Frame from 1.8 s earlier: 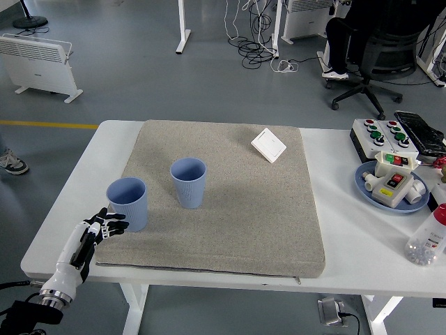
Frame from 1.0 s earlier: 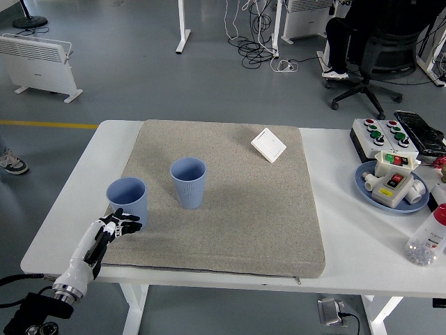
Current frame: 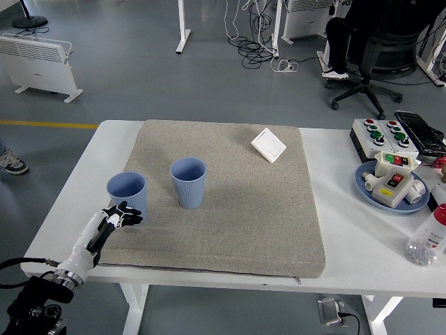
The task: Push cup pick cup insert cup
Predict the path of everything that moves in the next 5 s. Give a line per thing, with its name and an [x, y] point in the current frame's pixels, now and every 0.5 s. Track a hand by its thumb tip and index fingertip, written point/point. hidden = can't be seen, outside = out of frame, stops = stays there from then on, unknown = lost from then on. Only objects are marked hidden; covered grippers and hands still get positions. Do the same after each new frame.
blue ribbed cup: [128, 198] [130, 189] [131, 183] [132, 177] [133, 173] [133, 171] [133, 169] [133, 167] stops
white and black robot hand: [125, 202]/[141, 212] [130, 191]/[146, 202] [132, 183]/[146, 195] [134, 176]/[148, 188] [137, 170]/[151, 183] [140, 170]/[152, 183] [137, 169]/[150, 182] [136, 164]/[149, 177] [138, 165]/[151, 178] [128, 162]/[141, 175] [173, 139]/[171, 132]

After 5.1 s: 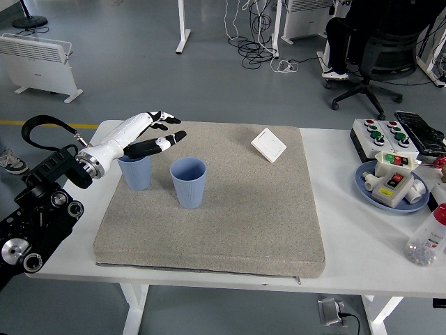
blue ribbed cup: [189, 182] [189, 182] [189, 182] [188, 183] [185, 185] [185, 182] [177, 154] [149, 118] [127, 123] [122, 126] [126, 132]
white and black robot hand: [185, 133]/[180, 121] [214, 187]/[208, 144] [212, 191]/[207, 150] [207, 192]/[204, 157] [201, 192]/[199, 163] [201, 188]/[199, 160] [193, 161]/[192, 130] [166, 125]/[163, 93] [144, 127]/[140, 98] [139, 130]/[134, 102] [142, 136]/[137, 108]

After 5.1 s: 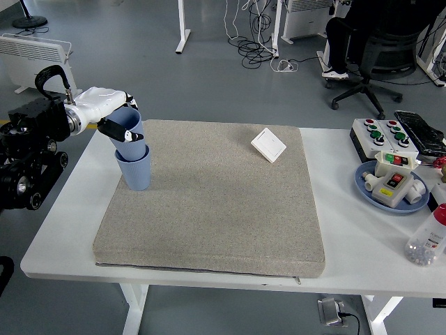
blue ribbed cup: [127, 133] [125, 134] [132, 158] stops
white and black robot hand: [143, 137]/[137, 109] [141, 138]/[135, 110] [139, 143]/[137, 102] [137, 124]/[129, 80] [99, 83]/[90, 69] [21, 124]/[41, 122] [25, 164]/[49, 161] [29, 168]/[52, 165] [30, 169]/[53, 166] [28, 167]/[50, 164] [26, 167]/[49, 163]

